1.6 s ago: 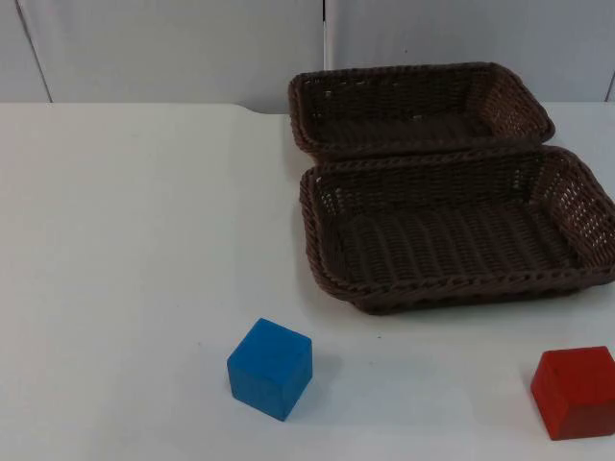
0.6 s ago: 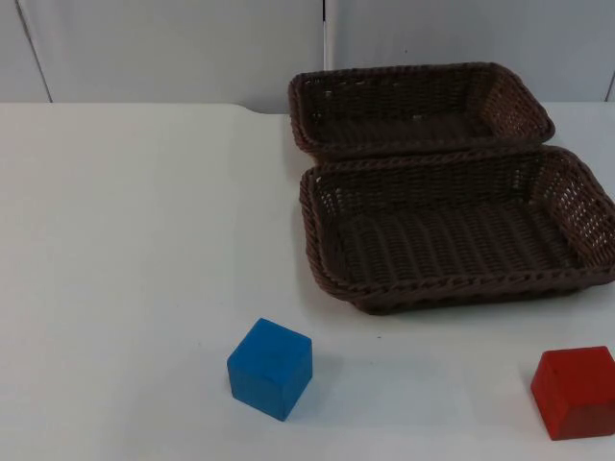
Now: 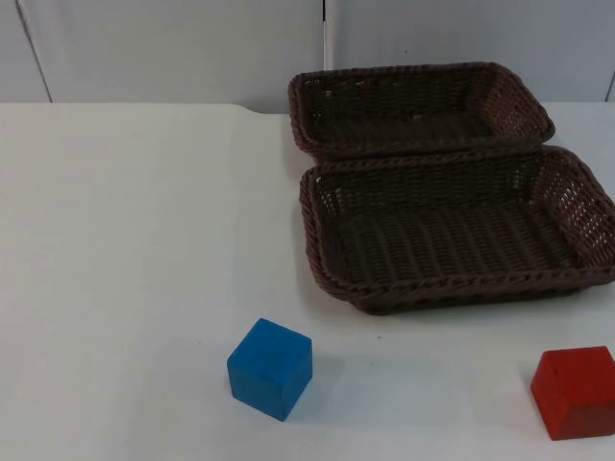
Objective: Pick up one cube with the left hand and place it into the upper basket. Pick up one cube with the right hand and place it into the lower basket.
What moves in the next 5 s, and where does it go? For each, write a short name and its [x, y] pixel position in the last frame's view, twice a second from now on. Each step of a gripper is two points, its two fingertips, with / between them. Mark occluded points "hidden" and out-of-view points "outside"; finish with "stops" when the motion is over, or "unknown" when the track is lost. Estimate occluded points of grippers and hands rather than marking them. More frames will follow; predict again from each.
blue cube: [270, 369] [270, 369] [270, 369] [270, 369] [270, 369] [270, 369] [270, 369] [270, 369] [270, 369] [268, 370] [257, 376]
robot's left gripper: outside outside outside outside/[16, 146] [4, 162]/[103, 173] [83, 153]/[176, 176] [159, 202]/[257, 235] [215, 286]/[308, 322] [233, 329]/[319, 365] [240, 353]/[322, 388] [245, 374]/[291, 394]

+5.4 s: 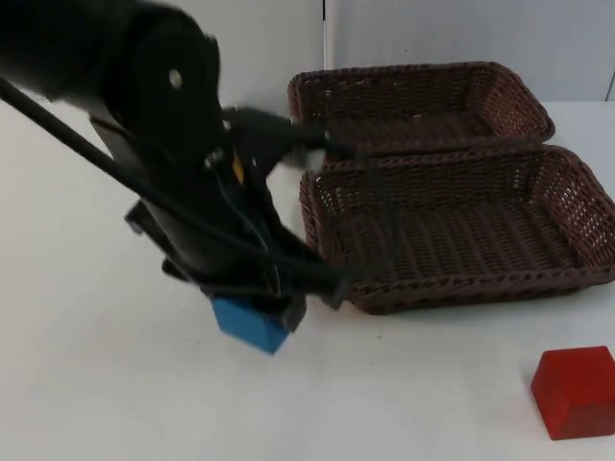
blue cube: [256, 303] [260, 237] [270, 225] [343, 130] [384, 81] [393, 101] [381, 118] [374, 129] stops
robot's left gripper: [246, 301]/[295, 321] [246, 234]/[297, 253] [257, 219]/[307, 239] [348, 118]/[394, 135] [380, 58]/[422, 65] [390, 98]/[426, 107] [356, 120]/[390, 129] [347, 108]/[411, 119] outside outside/[415, 4] [346, 31]/[423, 40]

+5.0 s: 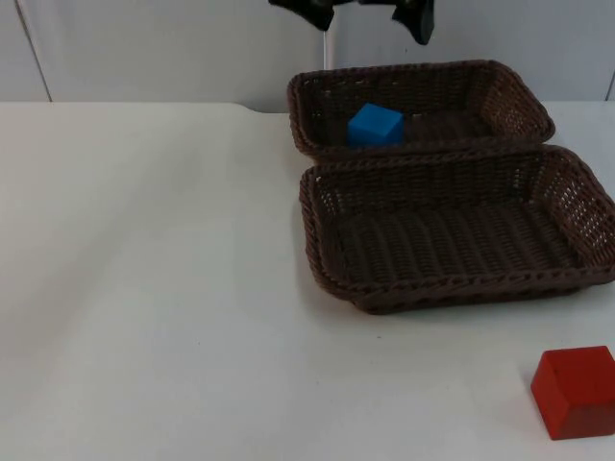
robot's left gripper: [346, 31]/[423, 40] [327, 42]/[405, 53] [263, 50]/[351, 66] [203, 72]/[298, 92] [132, 104]/[236, 126] [53, 100]/[167, 122] outside/[79, 129] outside outside outside outside

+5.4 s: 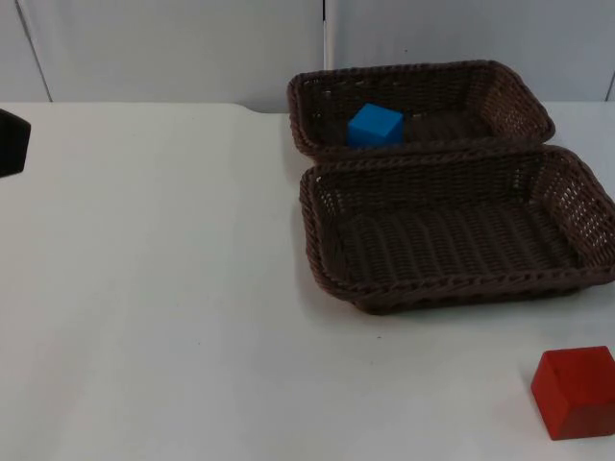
red cube: [578, 393] [578, 393] [578, 393] [578, 393] [578, 393] [578, 393] [588, 349] [601, 295] [613, 240] [613, 239] [590, 198]
robot's right gripper: outside outside outside [559, 356]/outside [505, 381]/[606, 376] [509, 402]/[599, 396] [538, 366]/[594, 364] [612, 239]/outside outside outside [566, 179]/outside

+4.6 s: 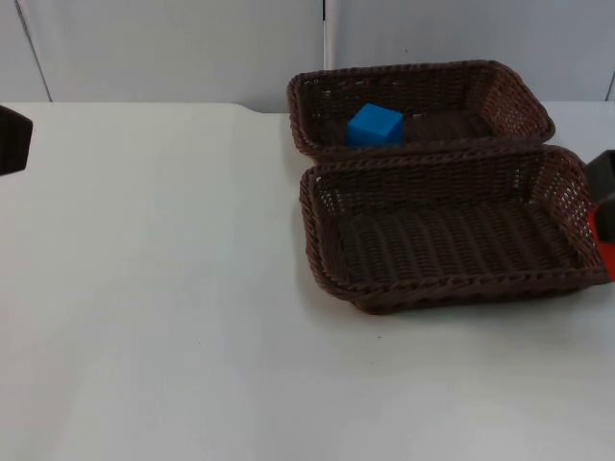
red cube: [613, 238] [584, 189] [525, 207] [482, 228] [477, 229] stops
robot's right gripper: outside [557, 178]/[613, 175] [472, 199]/[516, 194] [451, 240]/[491, 235] [441, 236]/[498, 230] [470, 157]/[535, 152] [489, 132]/[557, 125] [483, 55]/[557, 44] [559, 63]/outside outside outside

